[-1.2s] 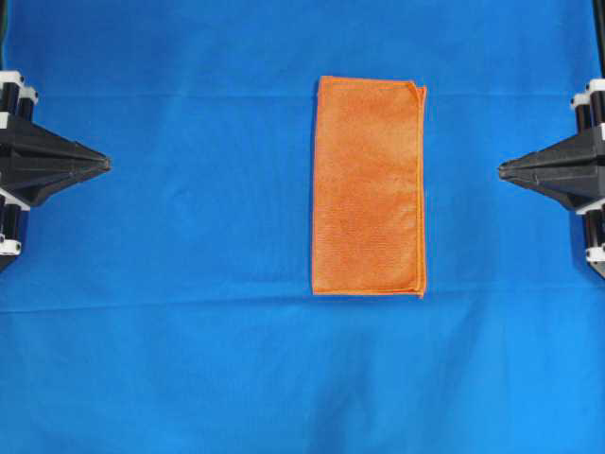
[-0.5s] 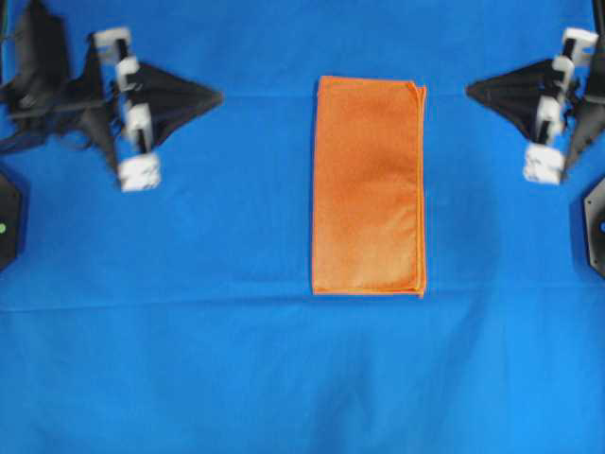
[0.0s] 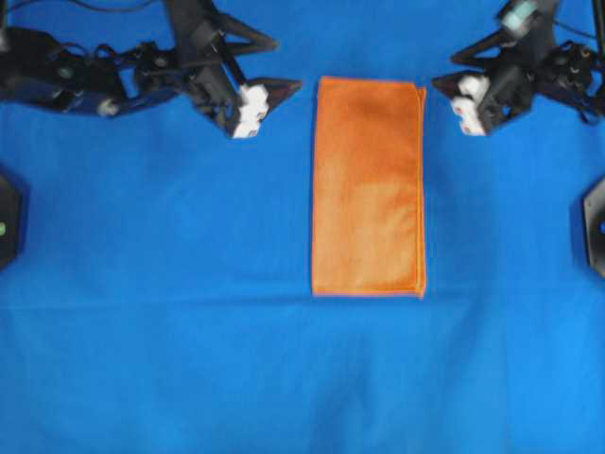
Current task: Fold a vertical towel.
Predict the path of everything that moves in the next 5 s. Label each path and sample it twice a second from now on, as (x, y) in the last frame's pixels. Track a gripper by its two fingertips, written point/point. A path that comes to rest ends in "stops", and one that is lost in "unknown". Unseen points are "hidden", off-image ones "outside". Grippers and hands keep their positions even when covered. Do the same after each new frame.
orange towel: (369, 186) (369, 186) (369, 183) (366, 164) (365, 147) (367, 153) (366, 178) (366, 194) stops
robot's left gripper: (278, 40)/(305, 88) (312, 58)/(339, 99) (329, 86)/(333, 92) (326, 65)/(330, 71) (325, 42)/(329, 48) (324, 58)/(328, 65) (322, 148)/(324, 156) (321, 200)/(322, 208) (324, 213)/(324, 221) (322, 200)/(323, 247) (297, 205)/(293, 259)
robot's right gripper: (426, 88)/(458, 50) (407, 105)/(437, 71) (412, 97)/(422, 84) (410, 84)/(421, 72) (412, 56)/(424, 44) (422, 55)/(433, 41) (417, 141)/(424, 124) (417, 207)/(422, 190) (413, 218)/(417, 202) (406, 245)/(416, 195) (423, 237)/(427, 180)

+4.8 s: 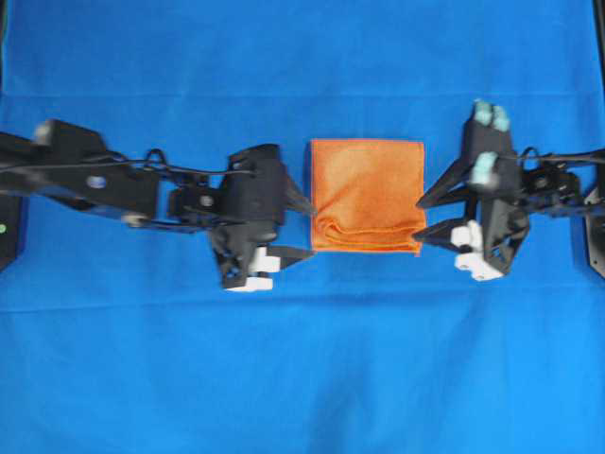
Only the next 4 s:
robot's left gripper: (313, 209)/(311, 259) (254, 183)/(248, 243) (131, 154)/(121, 221) (71, 156)/(61, 219) stops
robot's right gripper: (414, 247)/(421, 194) (463, 207)/(462, 141) (542, 168)/(545, 97) (538, 180)/(544, 115) stops

